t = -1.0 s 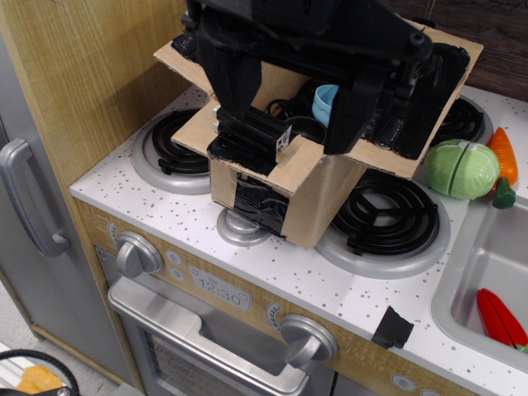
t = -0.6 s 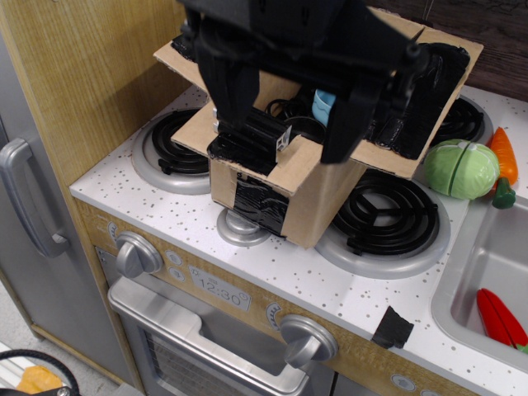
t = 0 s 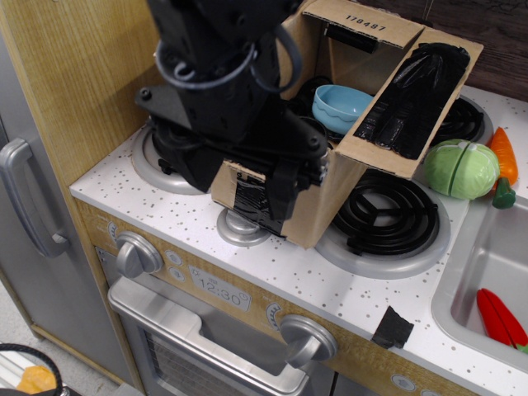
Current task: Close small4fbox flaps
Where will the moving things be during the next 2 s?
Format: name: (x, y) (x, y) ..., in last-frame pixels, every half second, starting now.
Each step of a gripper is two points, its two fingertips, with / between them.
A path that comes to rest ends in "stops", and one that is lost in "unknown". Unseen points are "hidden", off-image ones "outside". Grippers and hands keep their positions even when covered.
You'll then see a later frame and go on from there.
small cardboard box flap: (250, 145) (250, 145) (250, 145) (269, 110) (284, 93)
black robot gripper: (200, 191)/(280, 219) (188, 214)/(255, 240) (189, 201)/(248, 230) (203, 129)/(262, 162) (238, 75)/(290, 110)

